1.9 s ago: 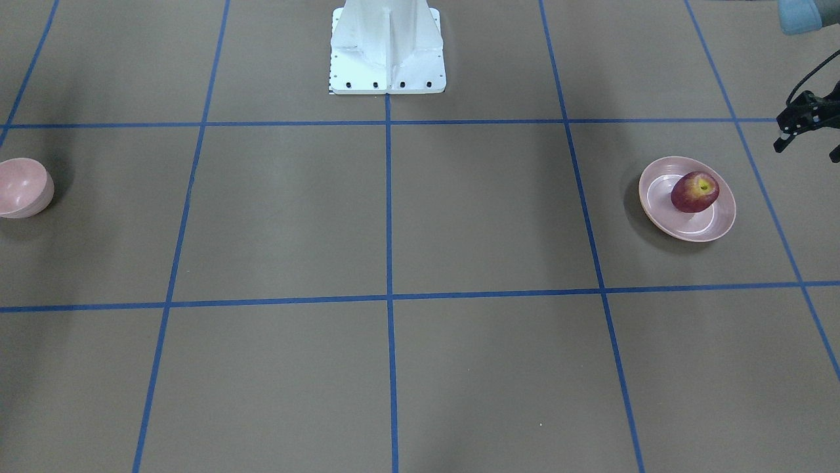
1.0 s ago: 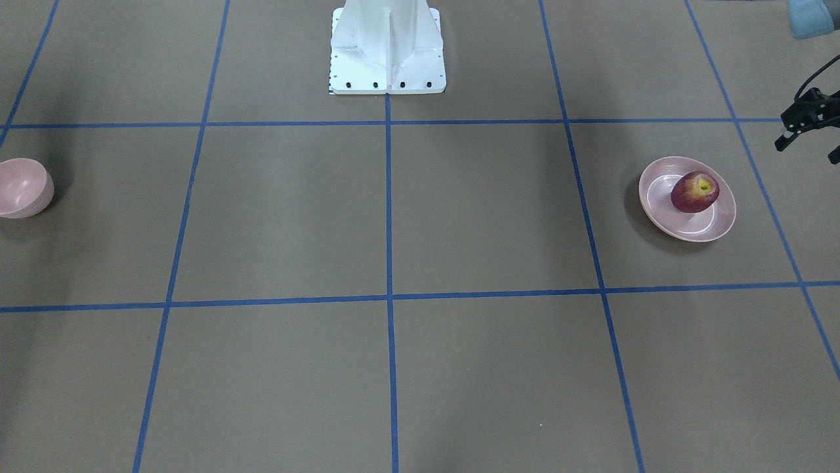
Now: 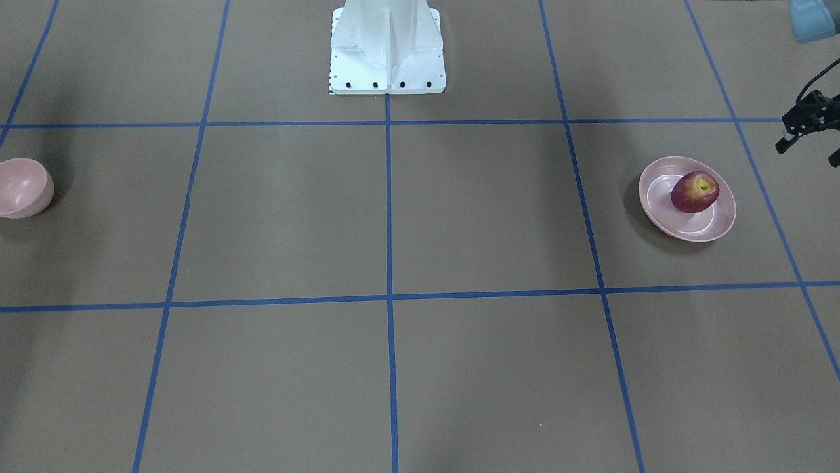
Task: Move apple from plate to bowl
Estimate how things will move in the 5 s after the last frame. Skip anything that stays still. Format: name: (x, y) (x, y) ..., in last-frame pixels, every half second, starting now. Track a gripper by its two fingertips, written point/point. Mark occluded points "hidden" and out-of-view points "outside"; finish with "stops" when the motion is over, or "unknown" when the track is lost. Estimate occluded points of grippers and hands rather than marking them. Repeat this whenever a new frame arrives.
small pink bowl: (22, 188) (22, 188) (22, 188) (22, 188) (22, 188) (22, 188) (31, 187) (61, 195) (203, 252) (287, 255) (370, 257)
robot's left gripper: (831, 164)/(781, 151) (829, 164)/(780, 152) (829, 166)/(780, 155) (824, 174)/(774, 161) (819, 175)/(769, 162) (819, 174)/(770, 161) (821, 172)/(772, 160) (819, 172)/(771, 160) (810, 175)/(763, 166) (794, 189)/(748, 184) (791, 188)/(747, 184)
robot's right gripper: outside outside outside (13, 175)/outside (11, 182)/outside (12, 183)/outside outside (31, 196)/(29, 196) (182, 249)/(180, 249) (336, 253)/(334, 252) (364, 252)/(362, 252)

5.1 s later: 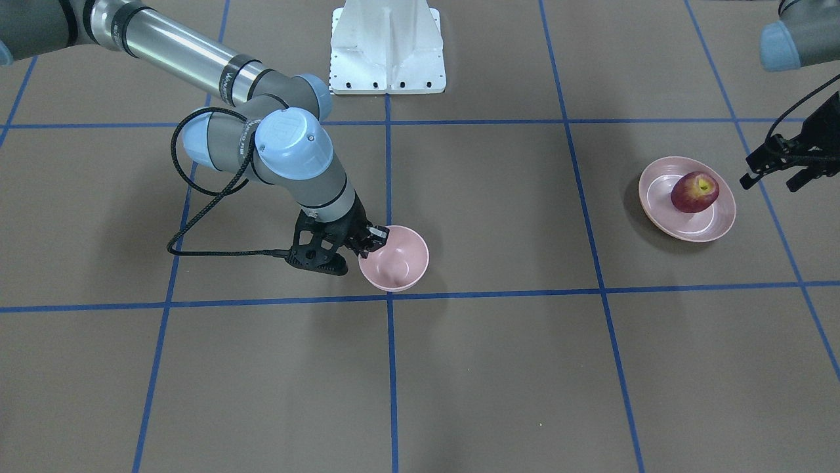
red apple: (694, 192) (694, 192) (690, 191) (684, 189) (679, 188) (574, 197) (498, 220) (426, 245) (395, 259) (396, 263) (396, 268)
robot's left gripper: (789, 188)/(745, 185) (756, 191)/(713, 187) (728, 190)/(684, 187) (716, 193)/(676, 190) (697, 189)/(662, 187) (604, 193)/(565, 194) (467, 216)/(426, 221) (419, 241)/(378, 246) (416, 249)/(377, 254) (421, 250)/(377, 255) (473, 224)/(425, 224)
robot's right gripper: (366, 252)/(363, 251) (377, 248)/(352, 244) (359, 241)/(314, 234) (353, 241)/(308, 234) (316, 236)/(272, 228) (141, 206)/(95, 205) (34, 194)/outside (26, 192)/outside stops

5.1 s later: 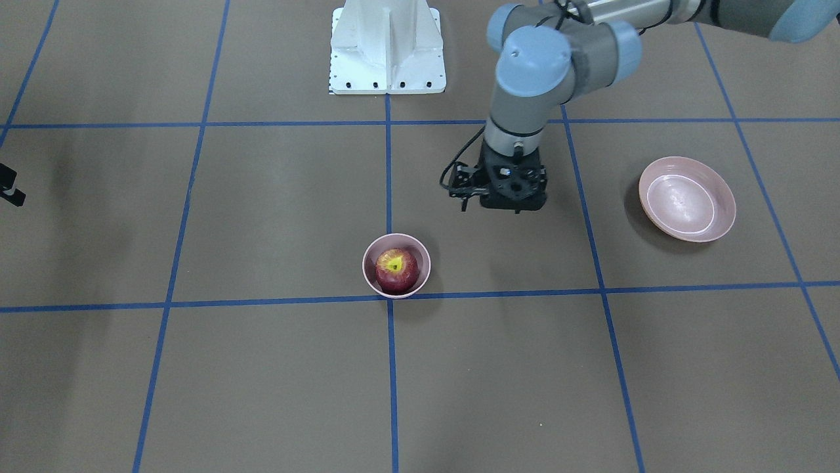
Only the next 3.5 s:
robot's left gripper: (513, 210)/(465, 208) (707, 189)/(656, 179) (783, 186)/(736, 177) (795, 185)/(747, 176) (808, 176)/(758, 167) (808, 171)/(758, 162) stops
robot's right gripper: (29, 197)/outside (23, 201)/outside (11, 200)/outside stops

